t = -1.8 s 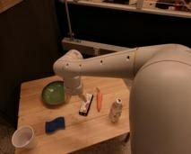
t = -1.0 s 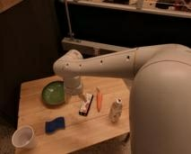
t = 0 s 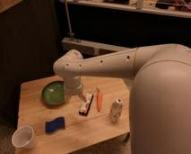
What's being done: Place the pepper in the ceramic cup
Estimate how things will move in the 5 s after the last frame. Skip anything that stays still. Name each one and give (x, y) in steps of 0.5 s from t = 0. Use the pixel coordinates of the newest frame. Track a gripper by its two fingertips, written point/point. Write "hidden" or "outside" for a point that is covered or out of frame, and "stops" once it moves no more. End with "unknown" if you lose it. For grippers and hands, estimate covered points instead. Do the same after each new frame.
robot's right gripper: (67, 101)/(85, 99) (67, 101)/(85, 99) (69, 99)/(87, 97) (83, 86)/(100, 85) (92, 82)/(108, 80) (92, 82)/(108, 80) (94, 88)/(109, 87) (94, 93)/(109, 93) (93, 96)/(107, 95) (92, 96)/(106, 95) (94, 96)/(103, 95)

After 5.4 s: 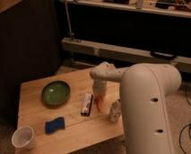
orange pepper: (99, 100) (99, 100) (85, 97) (69, 96) (47, 102) (31, 109) (26, 116) (22, 123) (19, 125) (16, 127) (19, 131)
robot's right gripper: (94, 96)/(102, 95) (94, 94)/(102, 93) (85, 86)/(94, 85) (62, 91)/(72, 88) (38, 94)/(48, 91) (21, 104)/(31, 99) (13, 114)/(24, 107) (11, 117)/(21, 110) (7, 119)/(18, 112) (5, 122)/(15, 114) (4, 125)/(21, 111)

